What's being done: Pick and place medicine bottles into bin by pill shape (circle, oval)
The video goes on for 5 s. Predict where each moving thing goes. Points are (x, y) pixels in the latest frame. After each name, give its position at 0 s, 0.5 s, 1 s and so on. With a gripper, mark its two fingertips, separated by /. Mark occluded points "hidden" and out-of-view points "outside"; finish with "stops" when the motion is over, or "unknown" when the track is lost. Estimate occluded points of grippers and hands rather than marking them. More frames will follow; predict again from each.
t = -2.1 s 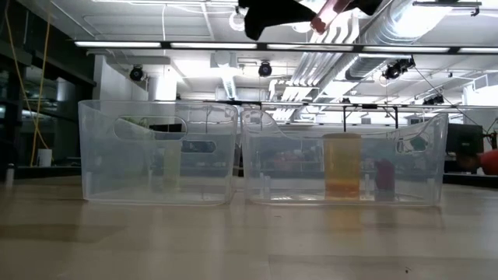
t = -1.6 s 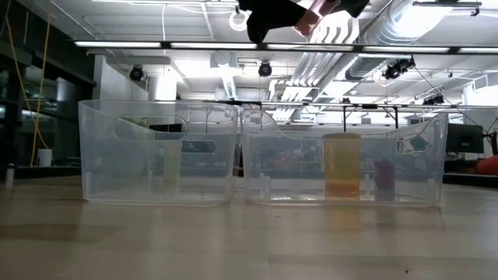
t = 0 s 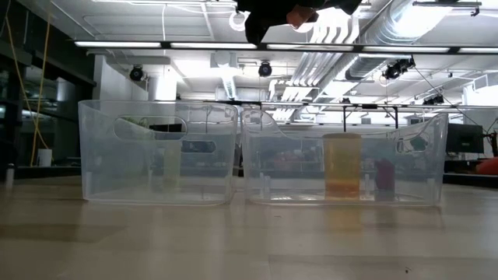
pink translucent medicine bottle: (302, 15) (301, 15) (291, 14) (276, 12) hidden hidden hidden hidden hidden hidden hidden
robot's left gripper: (316, 6)/outside (316, 7)/outside (312, 10)/outside outside outside outside outside outside outside stops
robot's right gripper: outside/(312, 7) outside/(311, 11) outside/(313, 10) (352, 1)/(350, 21) outside/(307, 12) outside outside outside outside outside outside

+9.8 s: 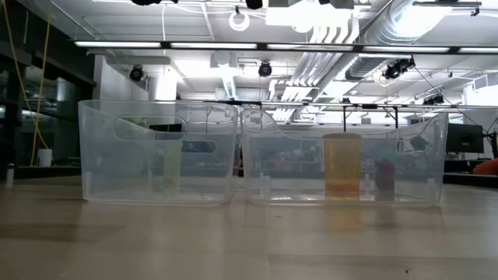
pink translucent medicine bottle: hidden hidden hidden hidden hidden hidden (299, 171) (346, 185) stops
robot's right gripper: outside outside outside outside outside outside outside outside outside (351, 30)/(335, 43) (367, 119)/(335, 127)

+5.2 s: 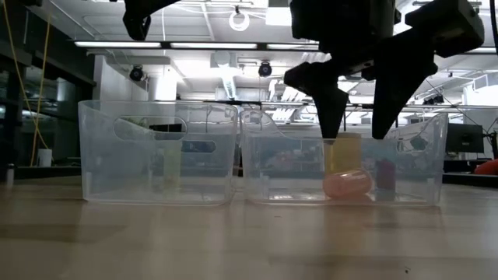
pink translucent medicine bottle: (347, 184) (337, 184) (338, 184) (339, 184) (339, 184) (341, 184) (340, 179) (320, 124) (299, 57) (304, 55) (324, 35)
large amber medicine bottle: (342, 166) (335, 166) (335, 166) (337, 166) (341, 166) (349, 167) (354, 168) stops
robot's left gripper: outside outside outside outside outside outside outside outside outside (220, 27)/(223, 9) (235, 18)/outside
robot's right gripper: (371, 144)/(327, 147) (352, 137)/(313, 139) (359, 140)/(316, 140) (364, 167)/(320, 163) (364, 178)/(325, 173) (369, 200)/(336, 195) (362, 198)/(344, 195) (335, 149)/(319, 147) (304, 49)/(293, 51) (319, 62)/(314, 64) (342, 27)/(341, 41)

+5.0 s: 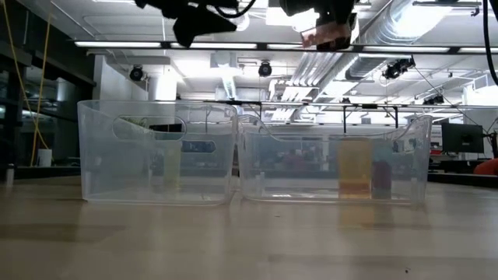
pink translucent medicine bottle: (324, 35) (294, 15) (281, 4) (275, 2) (272, 1) (271, 1) (271, 1) (271, 1) (271, 1) hidden hidden
robot's left gripper: (235, 18)/outside (269, 16)/outside (277, 1)/outside (273, 1)/outside outside outside outside outside outside outside outside
robot's right gripper: (342, 27)/(341, 41) (310, 10)/(308, 26) (299, 0)/(296, 17) outside/(288, 15) outside/(285, 13) outside/(283, 13) outside/(283, 13) outside/(279, 17) outside/(276, 24) outside/(285, 3) outside

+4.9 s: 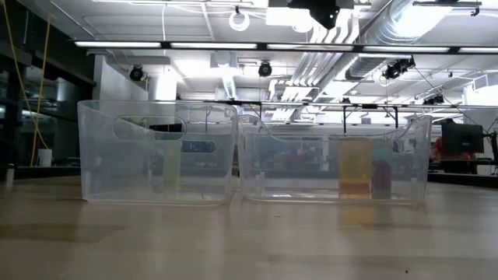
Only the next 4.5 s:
robot's right gripper: outside/(289, 7) outside outside outside outside outside outside outside outside (180, 42)/(184, 53)

